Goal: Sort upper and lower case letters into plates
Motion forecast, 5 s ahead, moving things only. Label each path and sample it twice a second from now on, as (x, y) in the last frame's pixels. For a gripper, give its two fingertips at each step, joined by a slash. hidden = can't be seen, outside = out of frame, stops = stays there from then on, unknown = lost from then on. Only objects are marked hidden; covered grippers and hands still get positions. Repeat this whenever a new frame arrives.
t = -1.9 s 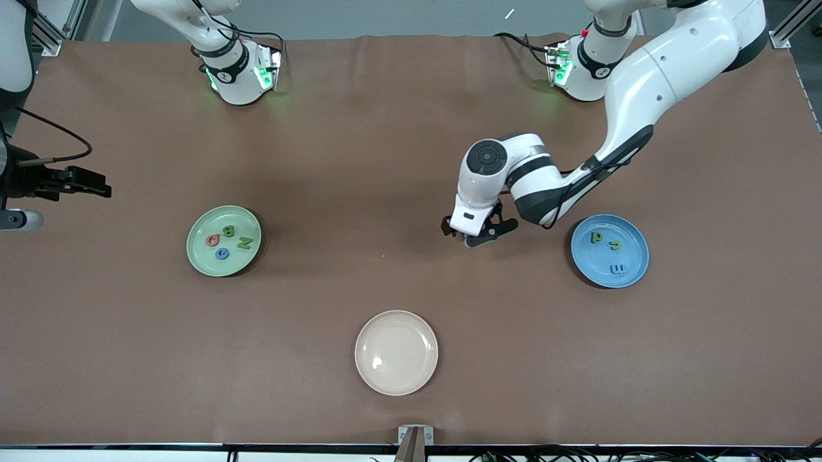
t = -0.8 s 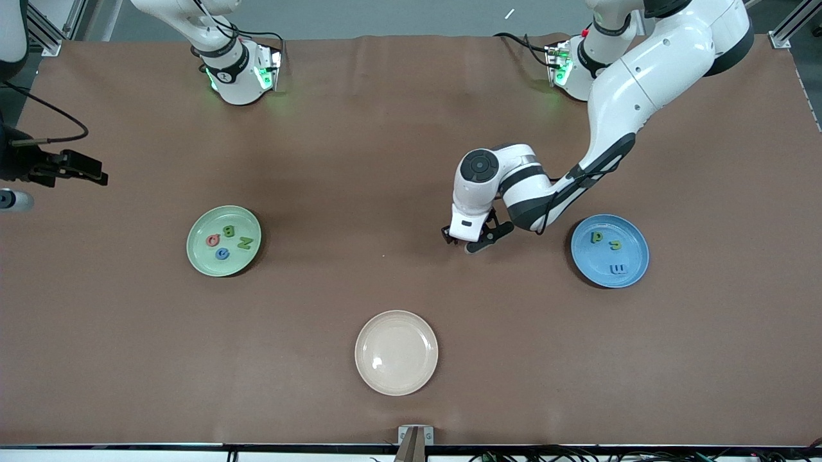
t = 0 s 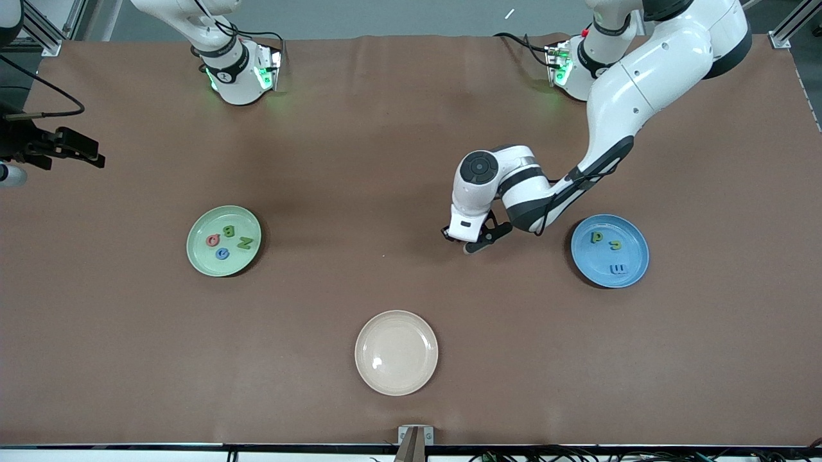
robot's left gripper: (458, 238)/(470, 232) (460, 238)/(468, 233) (482, 238)/(491, 234) (543, 241)/(553, 239) (596, 245)/(606, 245) (625, 249)/(636, 250) (626, 255)/(637, 256) (624, 256)/(634, 257) (617, 256)/(642, 258) stops
robot's right gripper: (53, 165)/(102, 163) (53, 162)/(102, 160) (46, 156)/(97, 153) (41, 148)/(93, 145) stops

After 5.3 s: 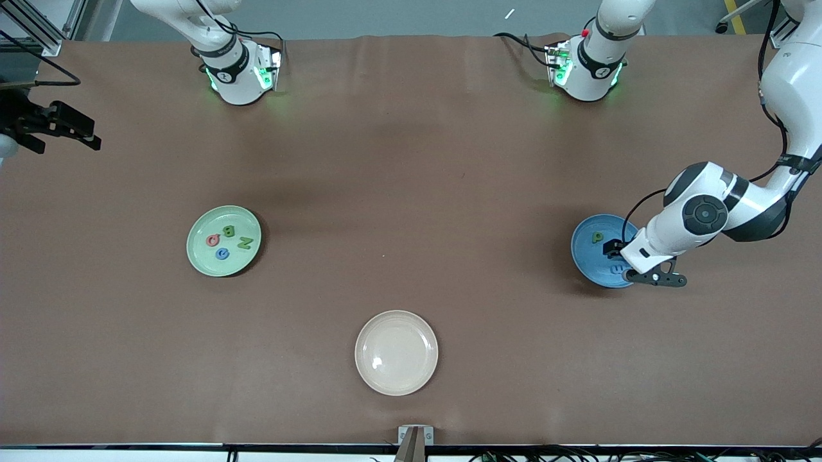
robot's left gripper: (612, 256)/(647, 259) (615, 253)/(651, 256) (625, 243)/(661, 246) (645, 235)/(683, 239) (660, 234)/(701, 236) (673, 232)/(716, 233) (700, 214)/(746, 215) (726, 203)/(777, 203) (752, 182)/(809, 183) (723, 175)/(780, 176) (718, 178)/(774, 178)

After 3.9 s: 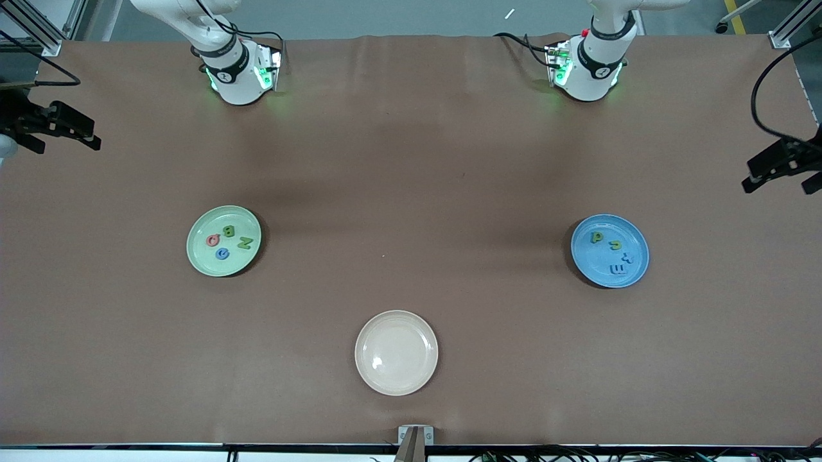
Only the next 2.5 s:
robot's left gripper: (744, 191)/(799, 192) (726, 176)/(783, 177) (721, 176)/(777, 176) (713, 179)/(768, 178) stops

